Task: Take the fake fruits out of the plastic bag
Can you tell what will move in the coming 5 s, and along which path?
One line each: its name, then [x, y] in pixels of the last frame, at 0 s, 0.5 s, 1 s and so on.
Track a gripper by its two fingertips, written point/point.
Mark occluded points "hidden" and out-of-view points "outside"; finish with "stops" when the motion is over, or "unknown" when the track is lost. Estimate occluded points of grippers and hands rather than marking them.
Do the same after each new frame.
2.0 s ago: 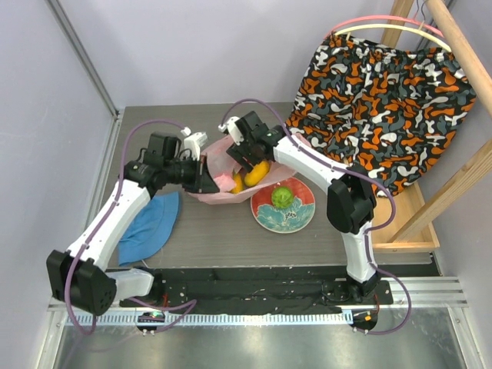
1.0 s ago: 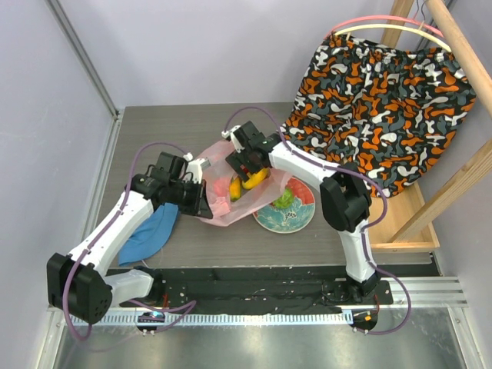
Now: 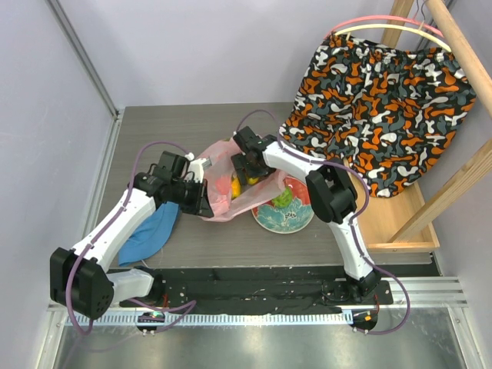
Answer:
pink plastic bag: [241, 181] [243, 179] [237, 171] [236, 167] [239, 167] [231, 170] [223, 177] [222, 190] [220, 191] [220, 185] [220, 181]
yellow oblong fruit: [256, 176] [259, 174] [264, 193] [274, 222] hidden [282, 210] [283, 209] stops
orange-green mango: [235, 188] [234, 186] [231, 180] [230, 175] [229, 178] [227, 180] [222, 184] [221, 195] [221, 195] [222, 191] [232, 187]
bumpy green fruit: [281, 197] [288, 197] hidden [288, 199] hidden [296, 194] [296, 193] [296, 189] stops
robot's left gripper: [213, 215]/[213, 215] [212, 214]/[212, 214] [216, 176]/[216, 176] [206, 168]/[206, 168] [203, 173]/[203, 173] [199, 188]/[199, 188] [191, 195]/[191, 195] [186, 197]/[186, 197] [181, 191]/[181, 191] stops
robot's right gripper: [246, 183]/[265, 176] [251, 183]/[262, 177] [268, 200]/[276, 189] [294, 241]/[295, 225] [289, 232]/[293, 206] [265, 184]/[271, 158] [237, 201]/[238, 199] [232, 194]/[235, 186] [225, 199]/[230, 194] [217, 189]/[236, 179] [216, 193]/[228, 187]

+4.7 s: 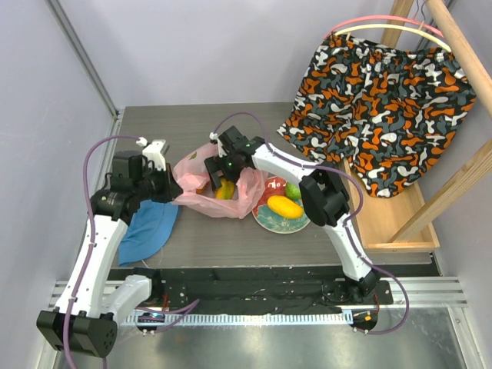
orange-green mango: [225, 190] [235, 186] [248, 183] [308, 202] [305, 202] [300, 200] stops
red bell pepper: hidden hidden hidden [234, 167] [234, 167] [234, 167] [229, 171] [228, 172] [230, 167] [223, 161] [236, 171]
bumpy green fruit: [294, 189] [295, 189] [296, 188] [292, 187] [282, 184] [278, 185] stops
robot's left gripper: [182, 189]/[182, 189] [180, 186]/[180, 186] [181, 180]/[181, 180] [182, 178]/[182, 178] [181, 178]/[181, 178] [184, 180]/[184, 180] [188, 176]/[188, 176] [187, 188]/[187, 188] [189, 195]/[189, 195] [190, 195]/[190, 195] [190, 179]/[190, 179]
robot's right gripper: [213, 190]/[233, 181] [217, 192]/[230, 185] [241, 183]/[248, 166] [303, 201]/[315, 190] [298, 200]/[311, 190] [283, 182]/[301, 169] [231, 184]/[236, 175] [223, 170]/[230, 162] [225, 173]/[244, 159] [225, 170]/[236, 161] [234, 180]/[241, 167]

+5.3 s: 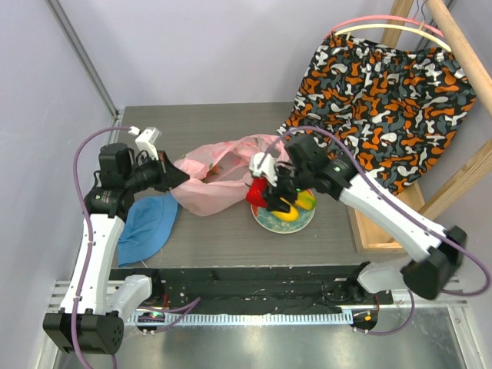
pink plastic bag: [224, 175] [226, 174] [227, 174] [223, 175] [217, 182] [215, 187] [210, 182] [203, 175] [221, 176] [223, 178] [219, 180]
red bell pepper: [259, 193] [281, 218] [287, 219] stops
toy pineapple: [208, 178] [206, 178] [206, 178] [204, 180] [200, 189] [197, 195] [195, 190] [190, 185] [226, 182] [228, 184] [225, 187]
orange peach: [214, 168] [212, 166] [212, 168] [212, 168] hidden hidden hidden hidden [224, 166] hidden hidden
blue hat: [148, 228] [148, 228] [148, 228] [148, 228] [146, 228] [145, 229] [143, 230] [138, 231] stops
robot's left gripper: [188, 175]/[188, 175] [186, 174]/[186, 174] [186, 175]/[186, 175] [187, 177]/[187, 177] [179, 192]/[179, 192] [164, 198]/[164, 198] [168, 198]/[168, 198] [166, 196]/[166, 196] [168, 182]/[168, 182] [175, 178]/[175, 178] [175, 190]/[175, 190]
robot's right gripper: [267, 207]/[270, 189] [296, 234]/[295, 216] [300, 232]/[297, 209] [286, 198]/[292, 169] [227, 175]/[231, 170] [217, 189]/[228, 179] [196, 187]/[210, 181] [191, 180]/[191, 180] [214, 162]/[214, 162] [216, 180]/[227, 173] [230, 207]/[241, 200]

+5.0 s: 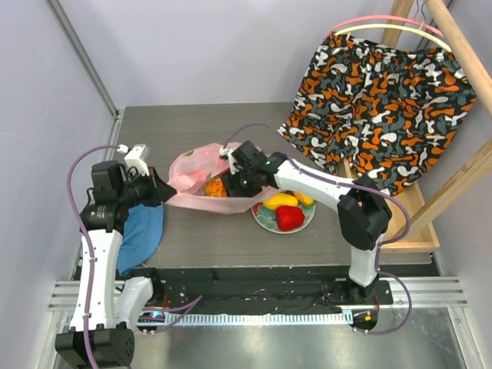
pink plastic bag: [219, 180] [223, 177] [220, 179] [218, 173] [218, 171] [205, 161] [201, 155] [200, 157] [200, 158] stops
red bell pepper: [289, 218] [289, 218] [289, 218] [289, 218] [289, 218] [290, 218] [293, 217] [294, 216] [298, 214] stops
toy pineapple: [224, 187] [226, 181] hidden [222, 166] [225, 169] [258, 196] [271, 212] [266, 210] [271, 212] [271, 210] [269, 208]
orange peach: hidden [222, 165] [221, 168] hidden hidden hidden hidden hidden hidden hidden [200, 156]
robot's left gripper: [175, 190]/[175, 190] [177, 190]/[177, 190] [177, 190]/[177, 190] [175, 180]/[175, 180] [172, 163]/[172, 163] [148, 142]/[148, 142] [143, 139]/[143, 139] [145, 145]/[145, 145] [148, 146]/[148, 146] [151, 149]/[151, 149] [152, 151]/[152, 151]
robot's right gripper: [232, 204]/[243, 197] [235, 175]/[252, 174] [229, 177]/[229, 177] [214, 148]/[214, 148] [203, 128]/[204, 128] [246, 169]/[246, 169] [251, 194]/[251, 194] [248, 189]/[248, 189] [253, 187]/[253, 187] [255, 184]/[255, 183] [254, 189]/[260, 174]

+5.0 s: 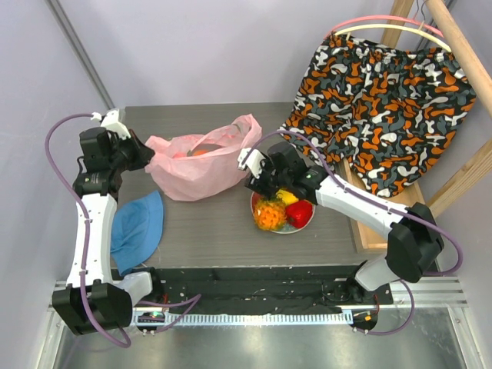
pink plastic bag: [202, 161] [201, 167] [196, 175] [189, 187] [190, 183] [188, 181] [188, 179] [189, 186] [191, 210] [190, 219] [186, 224]
orange peach: [200, 156] [201, 159] [201, 161] hidden hidden hidden [191, 168] [193, 178] [194, 206] [191, 214] [191, 223]
robot's left gripper: [152, 151]/[152, 151] [157, 159]/[157, 159] [152, 170]/[152, 170] [145, 190]/[145, 190] [154, 198]/[154, 198] [157, 200]/[157, 200] [159, 192]/[159, 192] [159, 193]/[159, 193] [160, 216]/[160, 216] [157, 216]/[157, 216] [155, 223]/[155, 223]
robot's right gripper: [254, 189]/[261, 173] [238, 161]/[246, 143] [206, 180]/[209, 174] [191, 194]/[197, 182] [188, 194]/[203, 176] [186, 183]/[192, 177] [190, 164]/[191, 162] [192, 172]/[194, 169] [198, 196]/[206, 187] [196, 217]/[206, 199] [200, 243]/[209, 220]

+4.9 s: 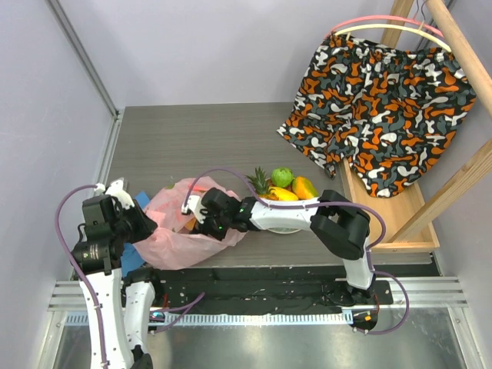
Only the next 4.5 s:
pink plastic bag: [187, 224] [184, 221] [182, 219] [185, 203] [184, 178] [181, 159] [182, 160] [190, 167] [199, 173] [201, 175]
orange peach: [192, 224] [188, 221] [192, 204] [203, 192] [253, 189] [299, 193] stops
robot's left gripper: [155, 223]/[155, 223] [156, 223]/[156, 223] [156, 223]/[156, 223] [161, 213]/[161, 213] [152, 169]/[152, 169] [143, 165]/[143, 165] [145, 165]/[146, 165] [139, 165]/[162, 158] [114, 160]/[145, 156] [118, 185]/[147, 178]
robot's right gripper: [202, 247]/[211, 224] [182, 229]/[192, 206] [188, 218]/[197, 202] [198, 184]/[204, 164] [265, 189]/[273, 171] [291, 200]/[300, 184] [291, 204]/[302, 184] [291, 180]/[310, 160] [316, 179]/[343, 166] [320, 180]/[347, 169]

